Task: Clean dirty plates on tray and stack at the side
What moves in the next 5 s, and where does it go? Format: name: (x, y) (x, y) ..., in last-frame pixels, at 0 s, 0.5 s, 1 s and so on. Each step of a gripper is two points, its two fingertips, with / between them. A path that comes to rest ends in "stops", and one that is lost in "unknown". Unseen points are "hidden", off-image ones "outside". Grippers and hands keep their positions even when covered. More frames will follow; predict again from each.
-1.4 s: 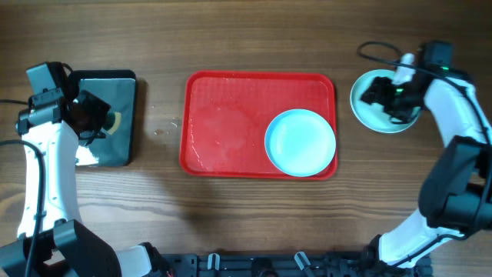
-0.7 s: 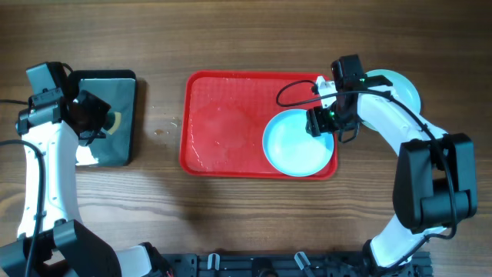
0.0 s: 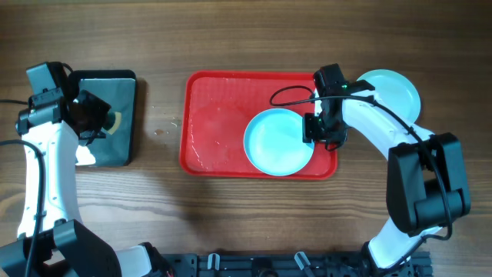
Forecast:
light blue plate: (279, 142) (268, 138) (258, 135) (250, 131) (249, 126) (247, 125) (244, 126) stops
green and yellow sponge: (108, 122) (154, 123) (200, 125) (240, 128) (248, 128) (239, 127) (226, 122) (238, 137) (232, 128) (248, 126) (232, 122)
robot's left gripper: (100, 117)/(100, 117) (105, 115)/(105, 115) (191, 104)/(191, 104) (241, 118)/(241, 118) (245, 118)/(245, 118) (244, 118)/(245, 118) (209, 116)/(209, 116) (243, 133)/(243, 133) (209, 126)/(209, 126) (251, 117)/(251, 117) (215, 114)/(215, 114)
robot's right gripper: (305, 139)/(320, 140) (308, 141)/(308, 141) (284, 134)/(285, 134) (282, 128)/(282, 128) (280, 123)/(280, 123) (279, 123)/(279, 123) (275, 125)/(275, 125) stops

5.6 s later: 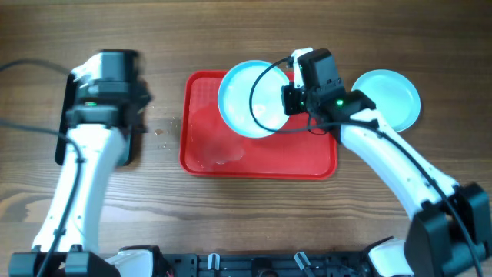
light blue plate: (254, 99) (250, 55) (255, 65) (244, 104) (229, 93) (249, 108) (299, 89) (359, 54) (371, 75) (383, 97) (385, 101)
green and yellow sponge: (108, 115) (105, 121) (107, 120) (107, 117) (108, 128) stops
robot's left gripper: (127, 97)/(127, 97) (96, 118)/(96, 118) (97, 118)/(98, 118) (100, 110)/(100, 110) (95, 125)/(114, 99) (91, 112)/(112, 80) stops
robot's right gripper: (290, 89)/(290, 89) (263, 39)/(263, 39) (250, 42)/(250, 42) (262, 81)/(262, 80) (260, 73)/(261, 73) (260, 37)/(260, 37) (273, 56)/(273, 56) (441, 81)/(441, 81) (424, 93)/(434, 103) (392, 80)/(409, 88) (337, 92)/(373, 94)

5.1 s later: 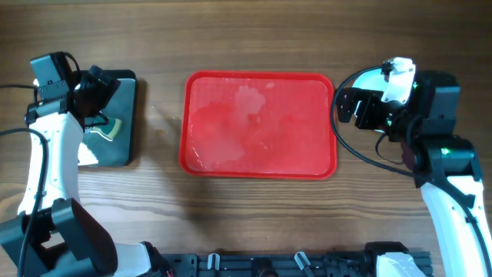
robot's left gripper: (91, 112)/(112, 80) (91, 112)/(112, 80) (92, 112)/(112, 80) (92, 112)/(112, 80) (92, 112)/(112, 80) (92, 112)/(112, 80) (97, 124)/(117, 92) (140, 147)/(175, 133) (129, 152)/(168, 145) (125, 143)/(164, 139) (125, 148)/(163, 143)
robot's right gripper: (336, 92)/(372, 95) (339, 107)/(376, 108) (344, 136)/(382, 131) (353, 141)/(395, 139) stops

